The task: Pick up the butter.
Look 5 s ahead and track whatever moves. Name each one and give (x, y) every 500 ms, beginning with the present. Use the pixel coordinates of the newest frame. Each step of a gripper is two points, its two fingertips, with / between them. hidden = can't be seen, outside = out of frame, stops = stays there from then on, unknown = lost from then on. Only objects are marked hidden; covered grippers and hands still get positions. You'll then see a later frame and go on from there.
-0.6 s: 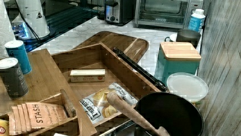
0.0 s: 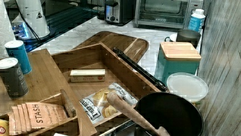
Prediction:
black robot gripper: outside outside outside outside (96, 44)/(94, 33) (105, 54)/(102, 42) (107, 63)/(103, 50) (98, 70)/(94, 57) (88, 77)/(86, 64) (81, 82)/(79, 70) (83, 82)/(81, 74)

